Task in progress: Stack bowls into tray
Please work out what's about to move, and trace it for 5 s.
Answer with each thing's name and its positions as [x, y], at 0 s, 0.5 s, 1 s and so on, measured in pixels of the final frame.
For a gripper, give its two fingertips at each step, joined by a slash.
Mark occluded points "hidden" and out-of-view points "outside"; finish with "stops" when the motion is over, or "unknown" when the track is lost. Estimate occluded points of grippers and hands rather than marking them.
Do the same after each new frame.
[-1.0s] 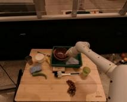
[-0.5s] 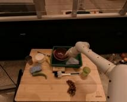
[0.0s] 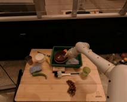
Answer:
robot's right gripper: [70, 61]/[61, 55] [70, 61]/[61, 55] [71, 60]/[62, 54] [72, 58]/[62, 52] [71, 56]/[61, 50] stops

